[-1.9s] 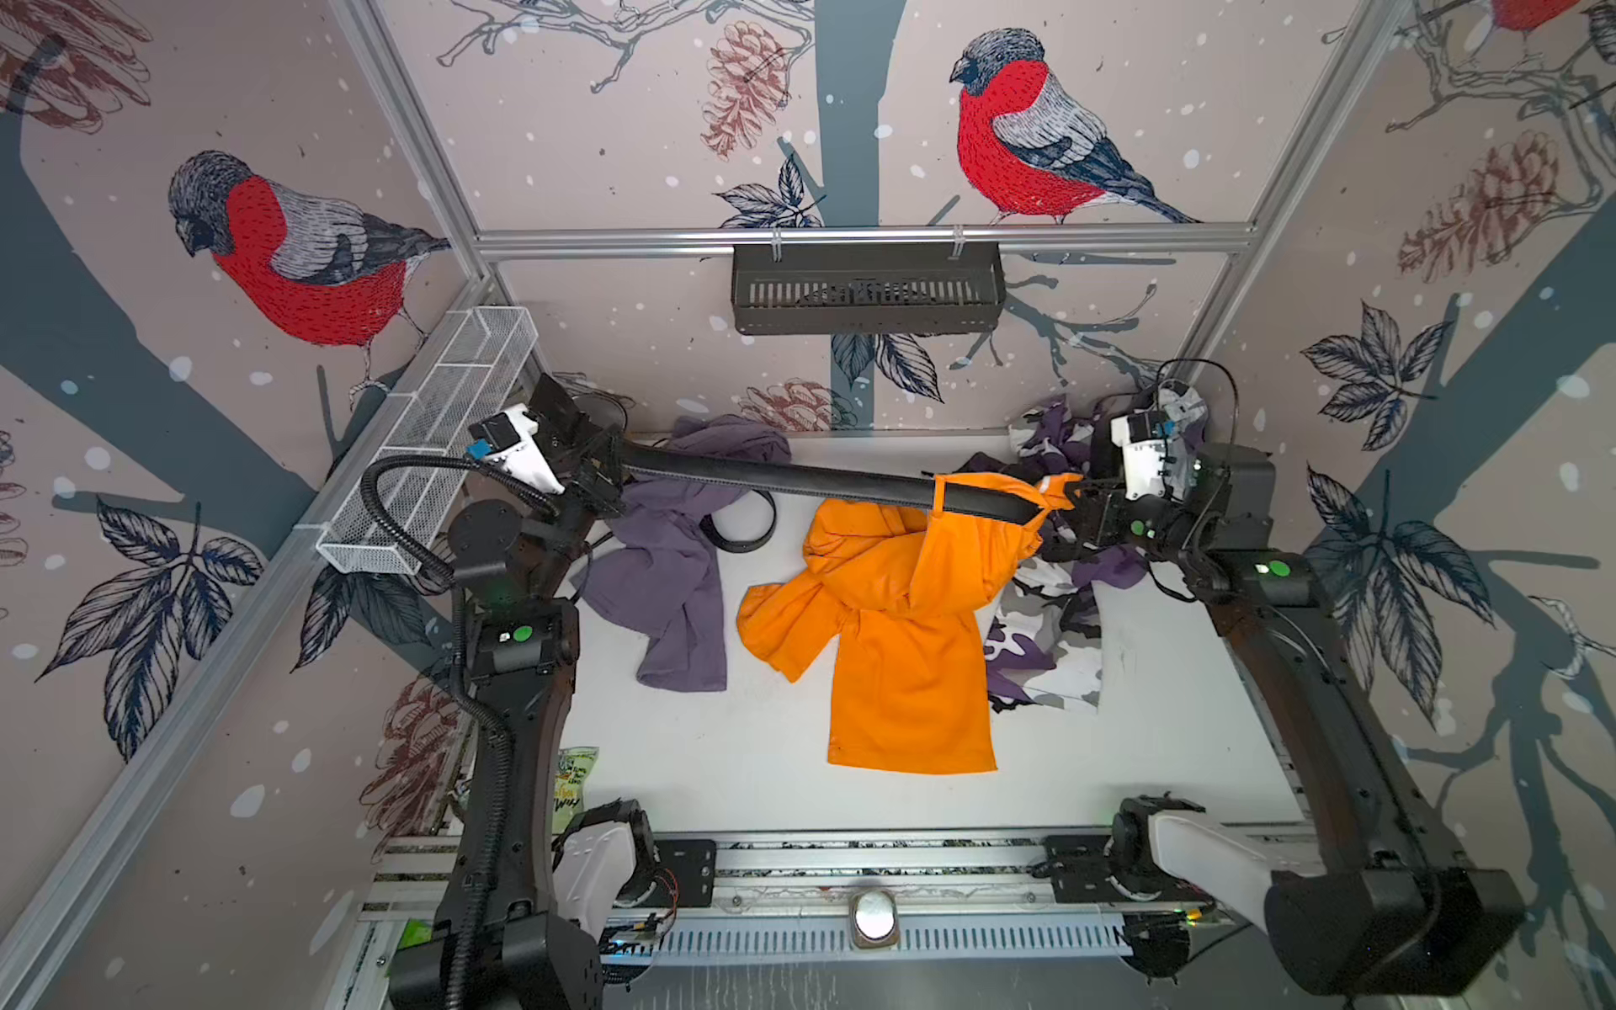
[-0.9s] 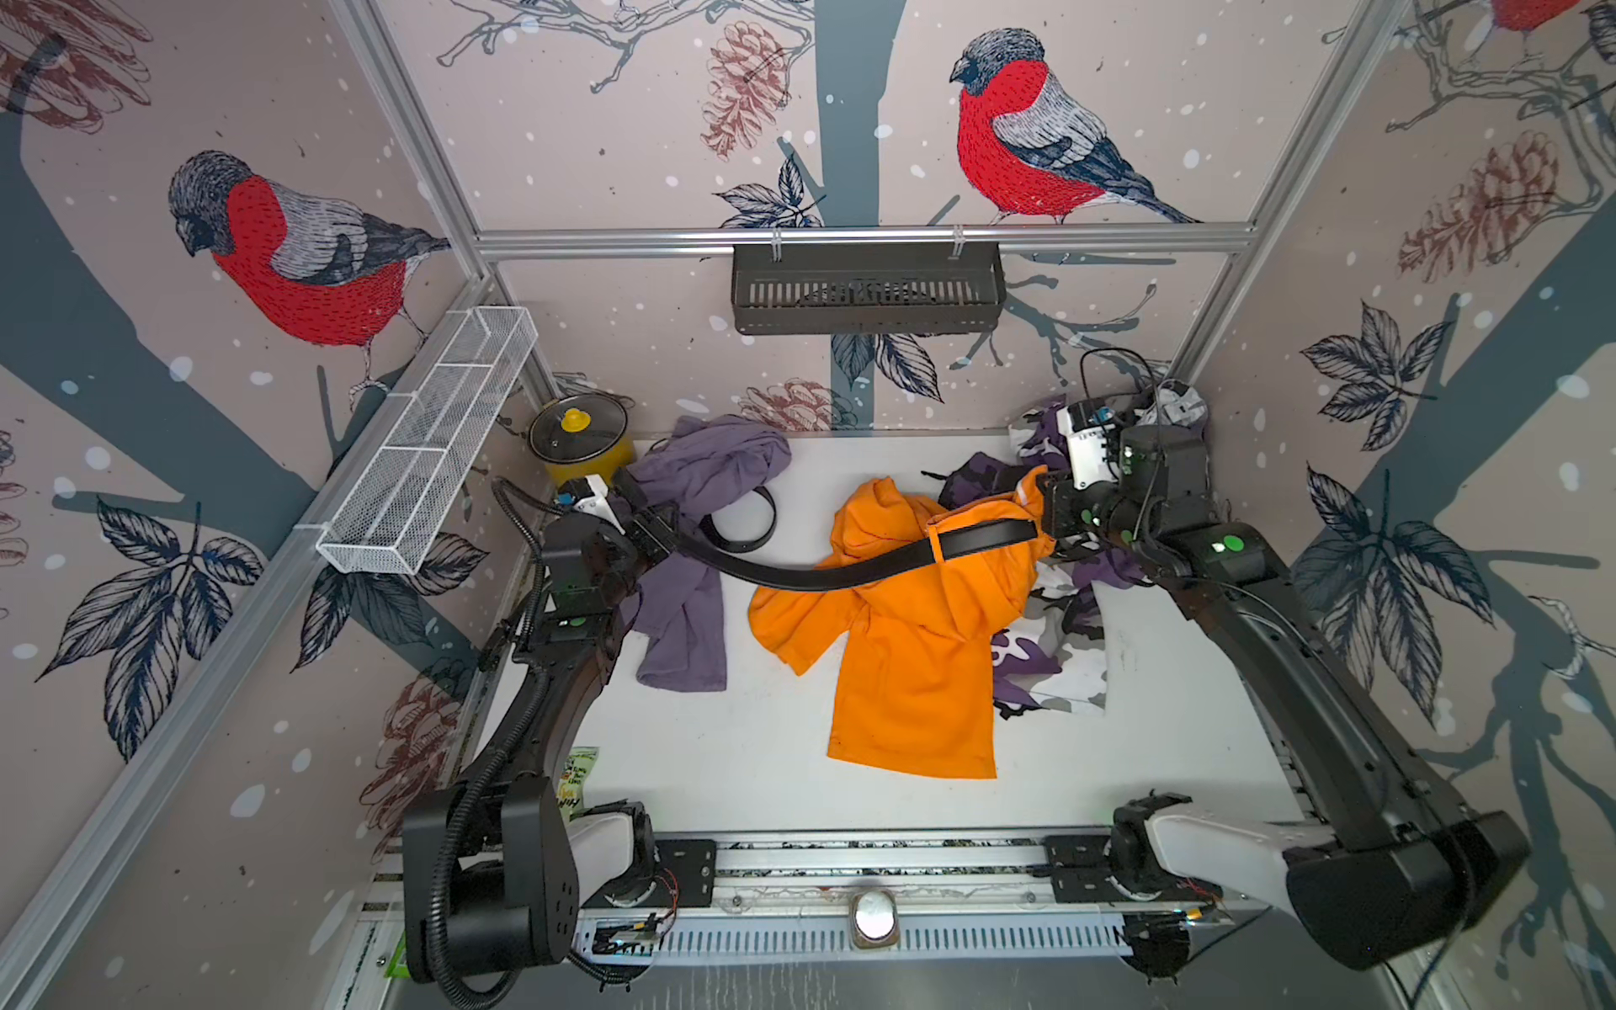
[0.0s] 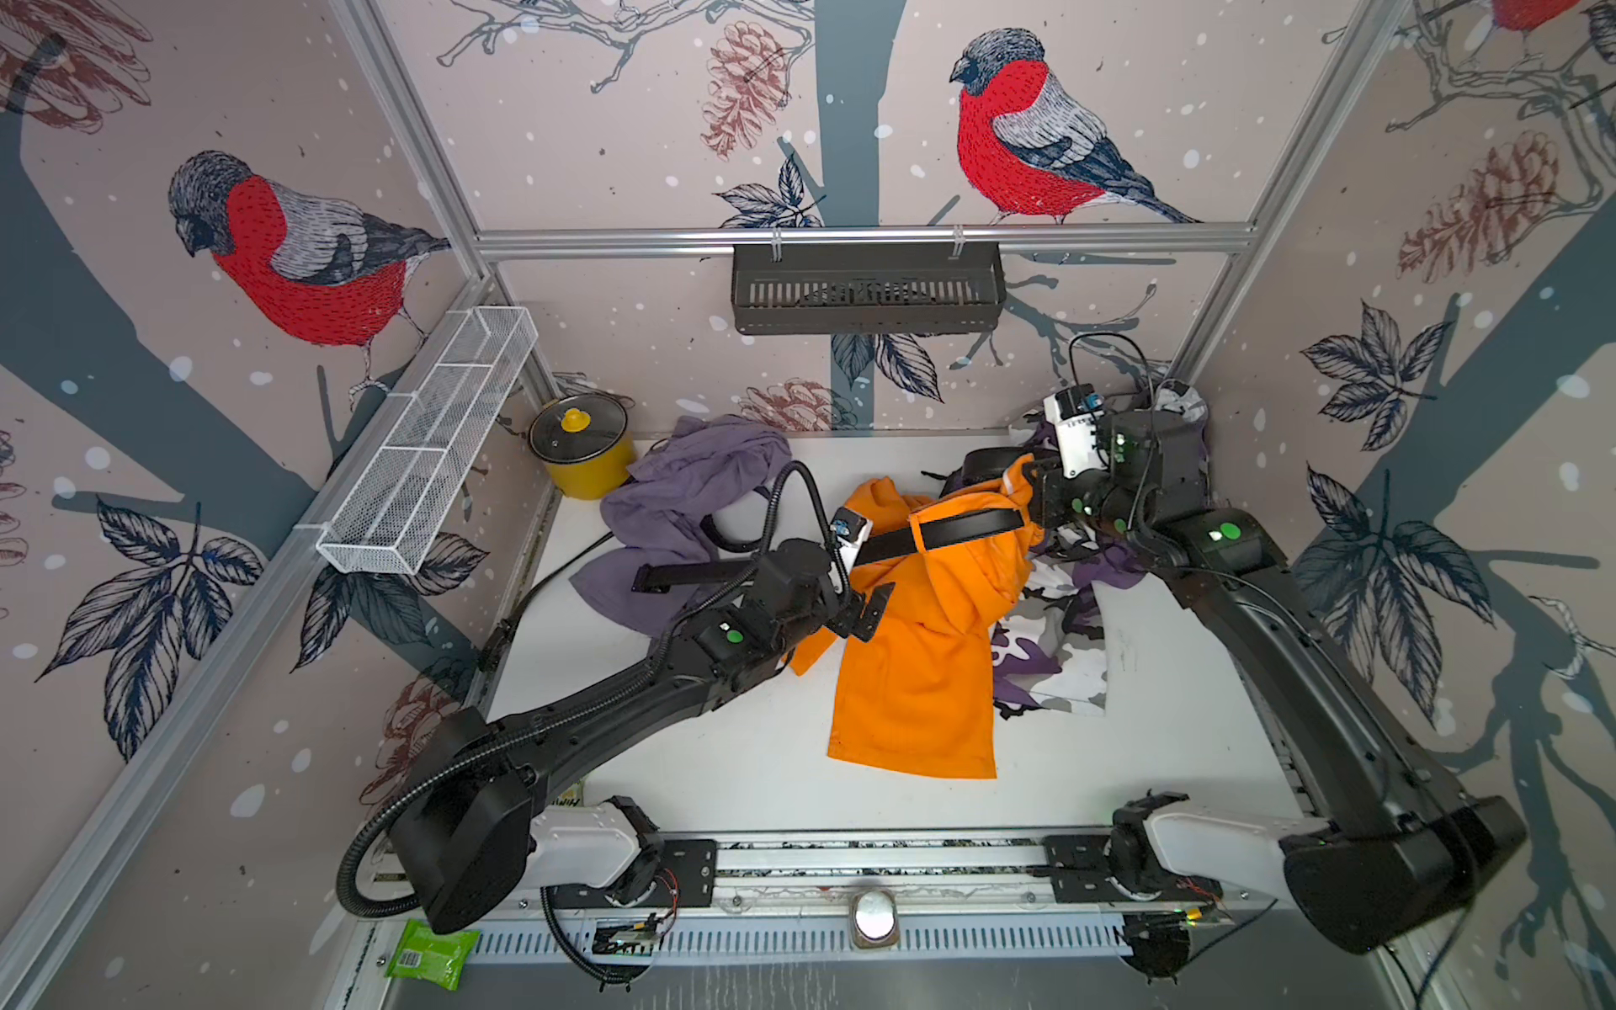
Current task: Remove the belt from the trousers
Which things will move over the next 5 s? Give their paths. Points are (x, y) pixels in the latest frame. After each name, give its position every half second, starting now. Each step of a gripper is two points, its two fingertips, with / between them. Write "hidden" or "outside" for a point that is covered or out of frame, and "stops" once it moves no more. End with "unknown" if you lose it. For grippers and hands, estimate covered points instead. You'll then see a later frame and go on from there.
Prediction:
long black belt: (833, 555) (827, 549) (821, 543) (811, 516) (796, 493) (785, 502) (800, 510) (808, 510) (828, 550) (853, 619) (865, 630)
left gripper: (891, 591)/(869, 636) (895, 574)/(880, 607) (881, 563)/(872, 584) (801, 549)/(795, 565) (718, 535)/(713, 553) (698, 534)/(693, 551) (740, 534)/(733, 558) (778, 518)/(775, 561) (886, 540)/(869, 578) (944, 581)/(919, 616) (961, 601)/(940, 629)
right gripper: (1030, 480)/(1030, 495) (1032, 472)/(1032, 487) (1036, 464)/(1036, 479) (1054, 458)/(1054, 474) (1069, 460)/(1069, 475) (1066, 465)/(1066, 480) (1034, 453)/(1034, 468) (1028, 447)/(1028, 462) stops

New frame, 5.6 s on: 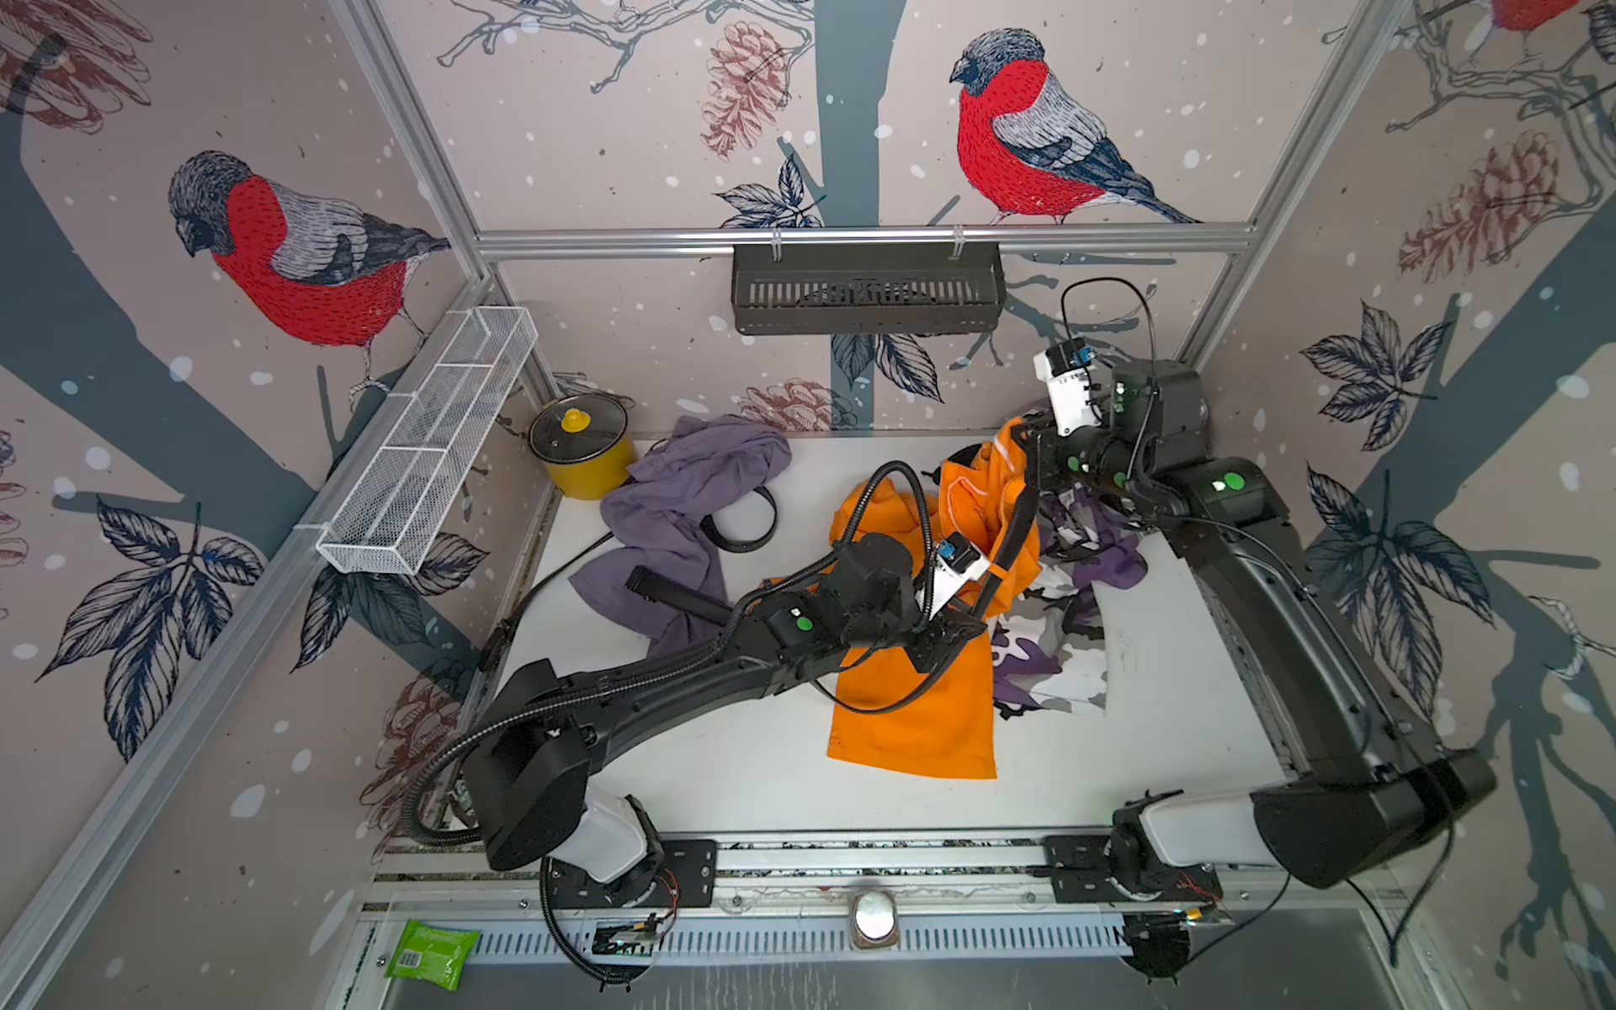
orange trousers: (909, 601) (909, 603) (907, 603) (901, 613) (896, 616) (894, 615) (901, 606) (923, 592) (951, 597) stops
long black belt: (879, 644) (863, 640) (836, 626) (810, 623) (795, 625) (784, 626) (777, 604) (799, 564) (870, 574) (886, 587) (889, 598)
left gripper: (980, 624)/(965, 644) (924, 626)/(911, 644) (866, 611)/(856, 627) (823, 606)/(813, 621) (806, 603)/(796, 619) (800, 601)/(790, 616) (795, 582)/(784, 598) (781, 549)/(770, 570) (759, 567)/(747, 598) (848, 561)/(836, 585) (949, 550)/(936, 565)
right gripper: (1025, 434)/(1025, 449) (1047, 444)/(1047, 459) (1034, 447)/(1034, 462) (1022, 488)/(1026, 514) (1002, 524)/(1009, 554) (981, 537)/(991, 562) (1001, 506)/(1008, 521) (1072, 472)/(1072, 487) (1115, 485)/(1113, 500) (1118, 476)/(1116, 492) (1112, 463)/(1112, 478)

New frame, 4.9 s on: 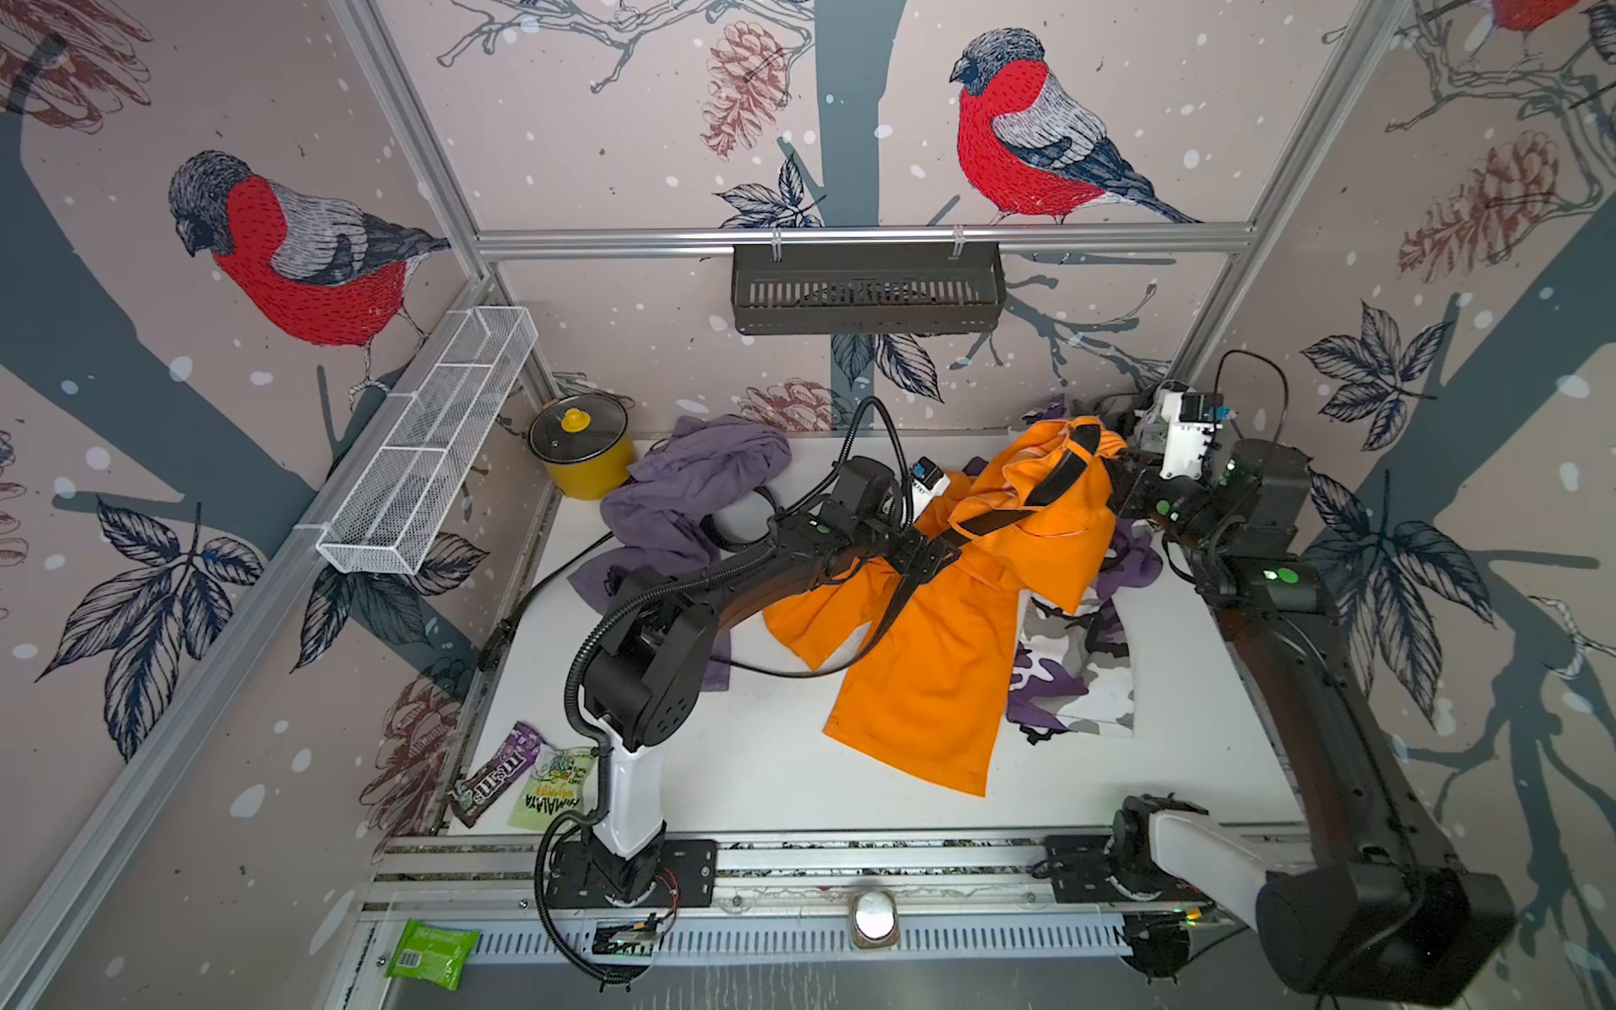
orange trousers: (954, 596) (957, 588) (962, 583) (962, 591) (945, 605) (928, 618) (922, 621) stops
long black belt: (889, 598) (889, 593) (853, 566) (833, 563) (806, 580) (778, 598) (775, 595) (775, 593) (775, 593) (775, 593) (757, 583)
left gripper: (949, 550)/(937, 566) (947, 548)/(934, 563) (891, 540)/(879, 555) (864, 543)/(853, 558) (836, 551)/(826, 566) (809, 559)/(798, 574) (811, 546)/(801, 562) (813, 543)/(803, 558) (813, 543)/(803, 558) (811, 543)/(801, 558) (776, 533)/(766, 548)
right gripper: (1111, 465)/(1111, 480) (1119, 449)/(1116, 465) (1146, 452)/(1144, 467) (1134, 480)/(1131, 495) (1096, 484)/(1096, 508) (1058, 489)/(1060, 520) (986, 569)/(998, 601) (990, 586)/(1003, 619) (993, 588)/(1005, 617) (992, 580)/(1001, 602) (1031, 550)/(1034, 568)

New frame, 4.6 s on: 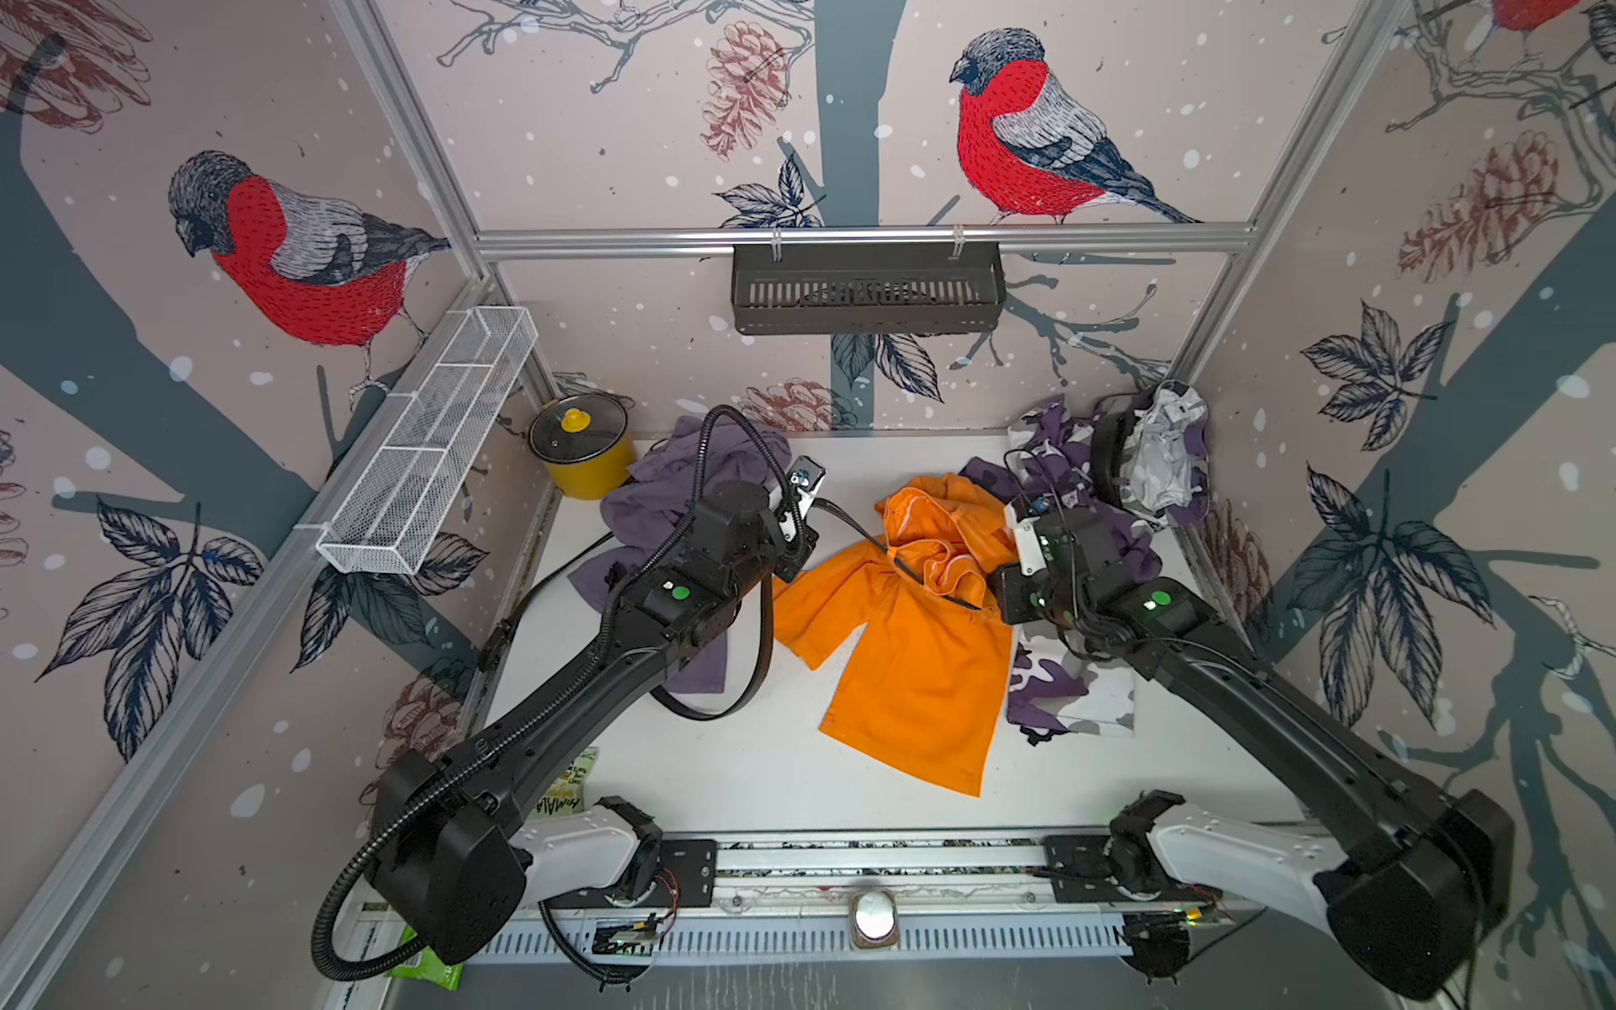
orange trousers: (917, 621) (909, 619) (922, 611) (978, 622) (945, 611) (890, 610) (870, 617) (866, 611) (837, 603) stops
long black belt: (775, 593) (752, 581) (725, 561) (710, 561) (717, 539) (737, 534) (754, 546) (764, 555) (743, 546) (734, 543) (732, 539)
left gripper: (811, 543)/(800, 558) (768, 530)/(758, 545) (720, 518)/(710, 533) (696, 491)/(686, 506) (706, 459)/(696, 474) (741, 447)/(731, 462) (769, 450)/(759, 465) (784, 452)/(774, 467) (834, 489)/(830, 520) (917, 537)/(905, 569) (912, 558)/(901, 586)
right gripper: (992, 578)/(1000, 598) (1040, 543)/(1043, 561) (1121, 513)/(1121, 528) (1105, 505)/(1105, 521) (983, 457)/(985, 472) (889, 462)/(901, 486) (888, 521)/(908, 552) (929, 579)/(944, 605) (875, 544)/(892, 569) (1006, 509)/(1019, 536) (1099, 470)/(1106, 496)

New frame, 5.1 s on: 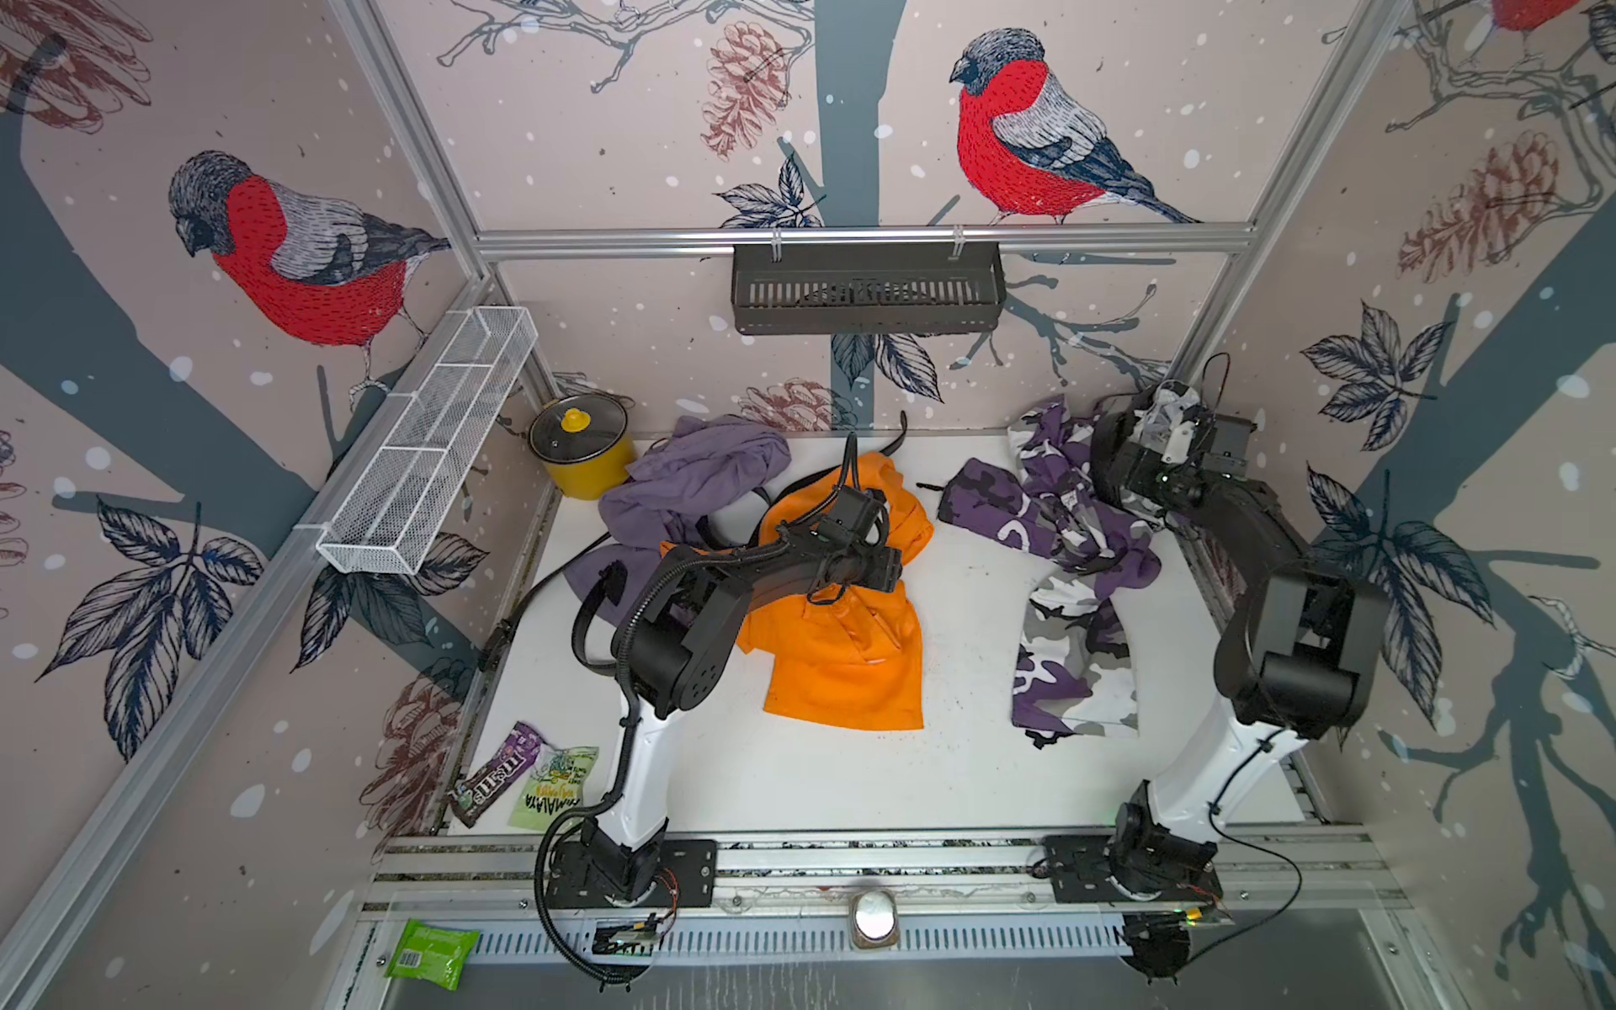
purple camouflage trousers: (1086, 553) (1074, 560) (1048, 573) (1030, 606) (1023, 610) (1022, 610) (1020, 608) (1015, 603) (1015, 602) (1008, 585) (1003, 570)
looped black belt: (1116, 449) (1109, 448) (1082, 413) (962, 460) (895, 504) (886, 507) (903, 495) (924, 495) (926, 493) (950, 460) (974, 432)
left gripper: (901, 561)/(891, 588) (898, 554)/(890, 582) (885, 541)/(879, 570) (840, 515)/(837, 545) (821, 511)/(818, 543) (823, 521)/(820, 557) (853, 542)/(848, 580) (914, 527)/(909, 561) (911, 510)/(906, 530) (943, 430)/(936, 448) (974, 360)/(966, 375)
right gripper: (1114, 460)/(1119, 485) (1097, 446)/(1100, 465) (1061, 408)/(1063, 423) (959, 467)/(962, 482) (881, 498)/(886, 513) (872, 494)/(877, 509) (897, 454)/(902, 472) (968, 445)/(975, 478) (976, 497)/(986, 527) (960, 525)/(970, 552) (948, 549)/(958, 574)

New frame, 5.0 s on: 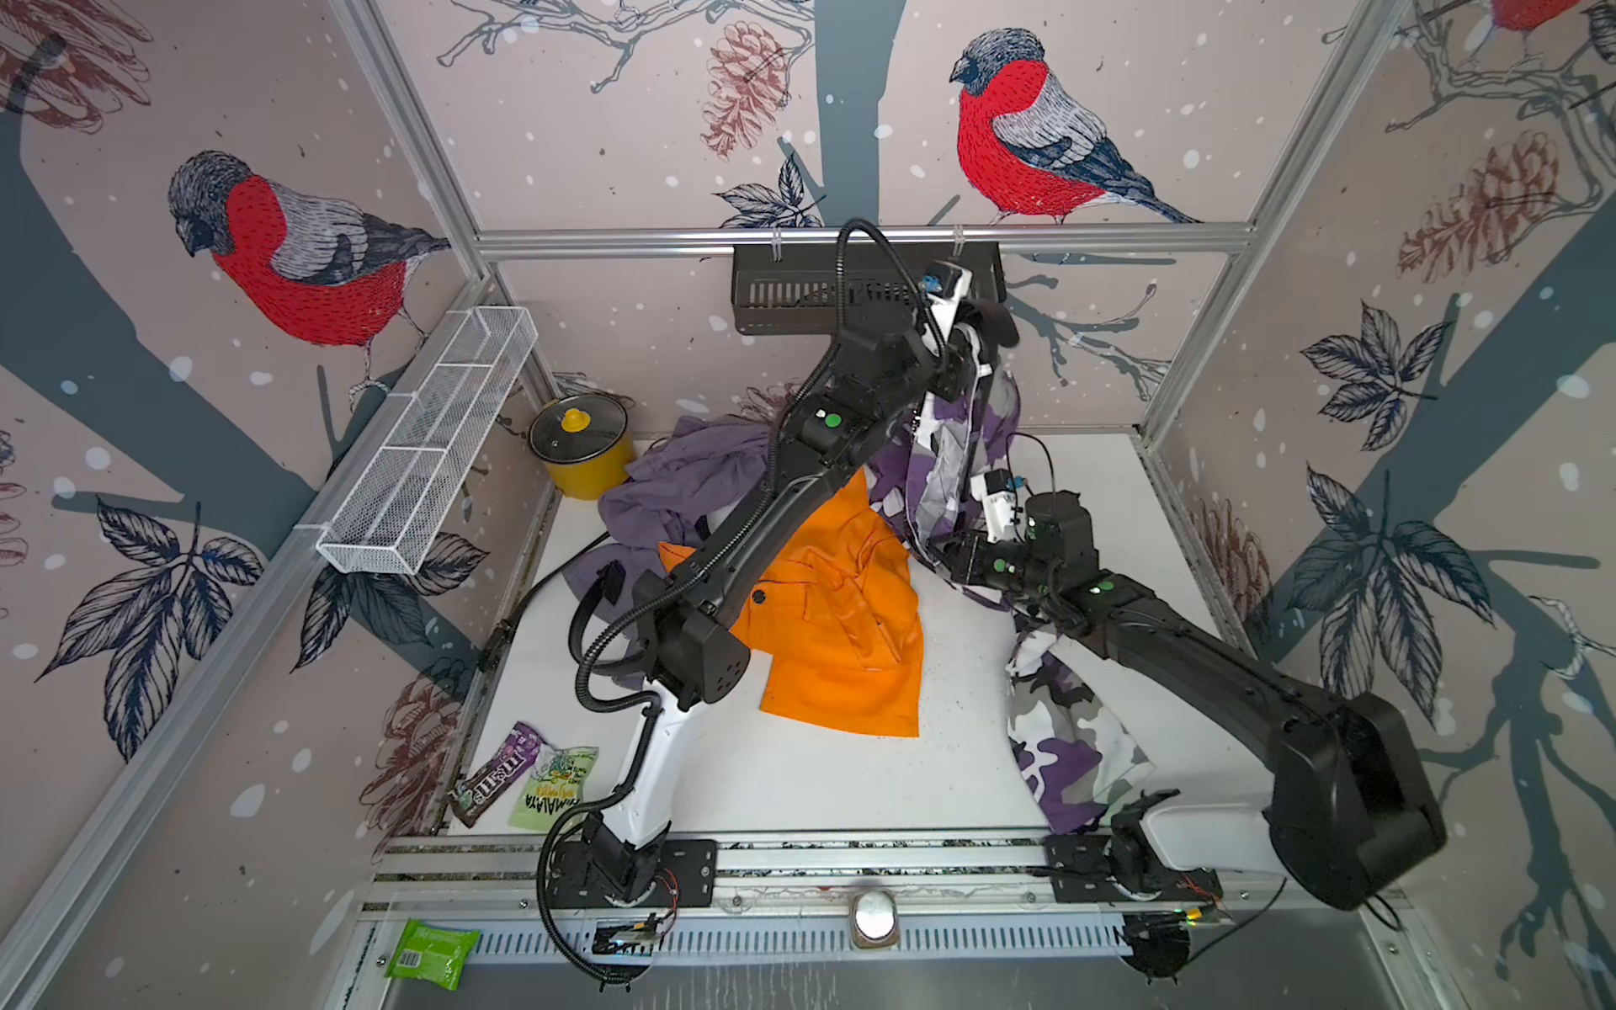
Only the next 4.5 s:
purple camouflage trousers: (1002, 568) (1015, 592) (1025, 611) (1037, 606) (1043, 604) (1028, 593) (1006, 558) (985, 568) (990, 606) (985, 614)
looped black belt: (972, 429) (1000, 469) (1023, 500) (1039, 524) (1052, 512) (1037, 484) (1026, 409) (995, 419) (985, 513) (967, 530)
left gripper: (972, 356)/(965, 371) (1000, 415)/(991, 430) (1025, 465)/(1015, 480) (1029, 506)/(1006, 529) (988, 546)/(967, 573) (964, 486)/(953, 506) (962, 397)/(954, 413) (934, 457)/(927, 472) (912, 533)/(904, 548) (914, 538)/(906, 553)
right gripper: (944, 550)/(954, 576) (995, 522)/(1001, 548) (1025, 505)/(1030, 530) (1096, 564)/(1096, 581) (1104, 572)/(1102, 587) (1082, 555)/(1079, 570) (1028, 506)/(1024, 521) (992, 500)/(987, 515) (992, 573)/(1002, 603) (1020, 543)/(1025, 568)

